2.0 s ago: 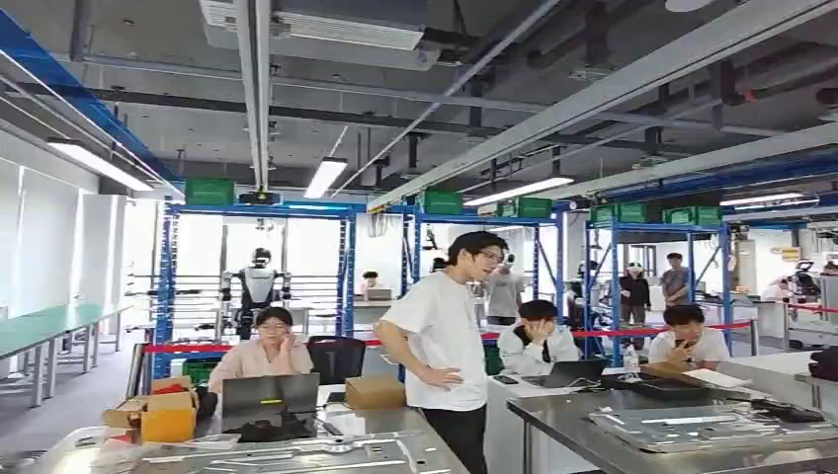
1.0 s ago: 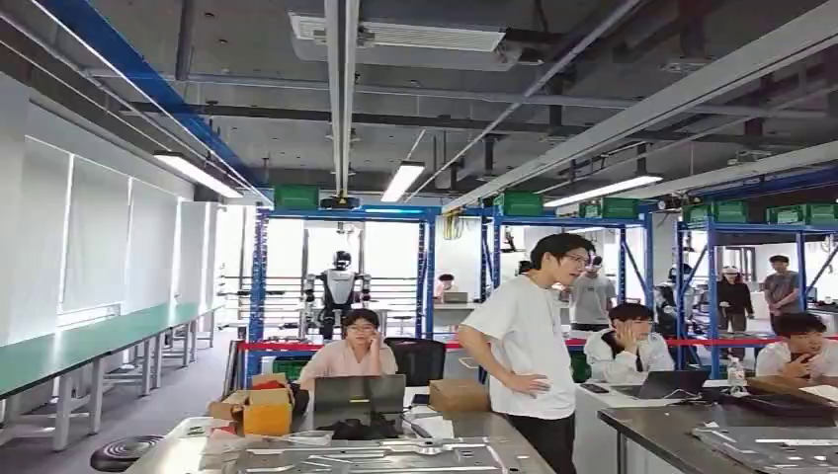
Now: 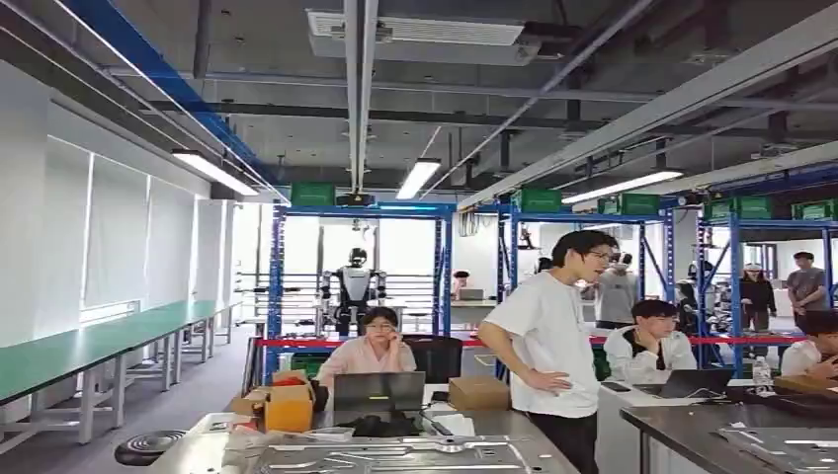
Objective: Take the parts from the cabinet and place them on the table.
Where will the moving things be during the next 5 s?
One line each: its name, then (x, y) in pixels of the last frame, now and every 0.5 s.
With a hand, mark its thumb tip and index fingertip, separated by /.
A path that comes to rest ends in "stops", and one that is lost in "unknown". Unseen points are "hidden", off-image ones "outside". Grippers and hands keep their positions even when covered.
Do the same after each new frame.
standing man's hand: (547, 373)/(570, 375) (567, 380)/(589, 381) (563, 378)/(585, 380) (584, 385)/(606, 386) (545, 380)/(567, 381) (564, 386)/(588, 389) (547, 384)/(571, 385) (565, 396)/(588, 397) (554, 396)/(577, 397) (561, 399)/(585, 399) (574, 402)/(599, 403)
seated woman's right hand: (390, 342)/(394, 330) (405, 343)/(409, 331) (397, 344)/(402, 333) (410, 342)/(414, 330) (372, 344)/(376, 333) (386, 343)/(390, 331) (367, 354)/(365, 343) (369, 356)/(364, 345) (356, 358)/(349, 348) stops

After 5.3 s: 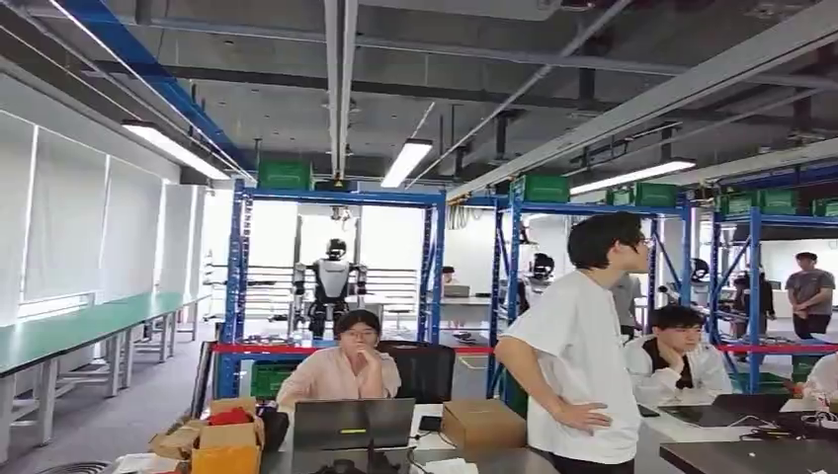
standing man's hand: (583, 405)/(608, 405) (595, 412)/(621, 412) (607, 419)/(635, 420) (619, 427)/(648, 428) (634, 435)/(664, 437) (649, 444)/(680, 447) (717, 433)/(728, 461) outside outside outside (737, 360)/(757, 367)
seated woman's left hand: outside outside outside outside outside (343, 431)/(357, 436) (330, 434)/(346, 440) (332, 440)/(349, 445) (316, 445)/(333, 451) stops
seated woman's right hand: (365, 356)/(357, 347) (367, 358)/(360, 349) (369, 361)/(362, 350) (371, 363)/(364, 352) (376, 369)/(370, 358) (382, 375)/(376, 364) (364, 372)/(358, 360) (366, 371)/(365, 356) (346, 371)/(348, 356) stops

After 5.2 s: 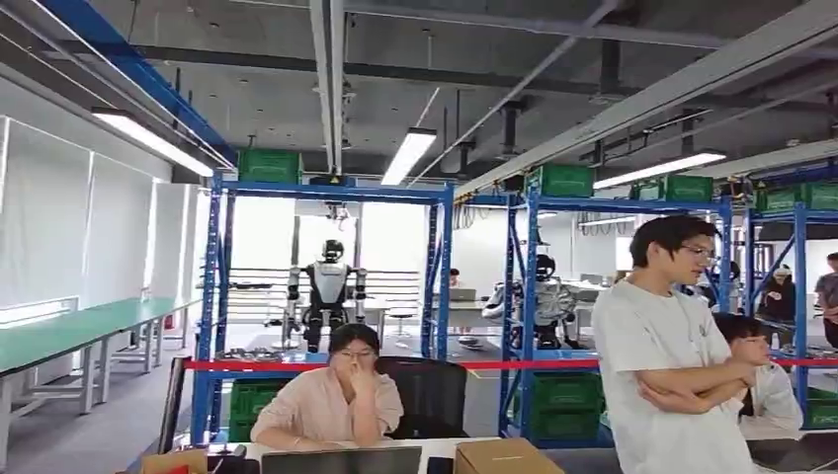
standing man's hand: (737, 360)/(757, 367) (733, 364)/(752, 371) (740, 363)/(758, 369) (742, 364)/(761, 371) (745, 365)/(763, 372) (761, 360)/(779, 367) (745, 367)/(766, 373) (732, 364)/(751, 371) (719, 362)/(736, 369) (714, 356)/(731, 364) (745, 347)/(759, 354)
seated woman's right hand: (351, 371)/(354, 356) (344, 381)/(343, 371) (347, 380)/(343, 371) (352, 380)/(352, 369) (357, 380)/(360, 368) (359, 375)/(351, 365) (350, 388)/(338, 380) (355, 383)/(344, 376) (361, 378)/(350, 371) (375, 371)/(364, 364) (412, 364)/(402, 359)

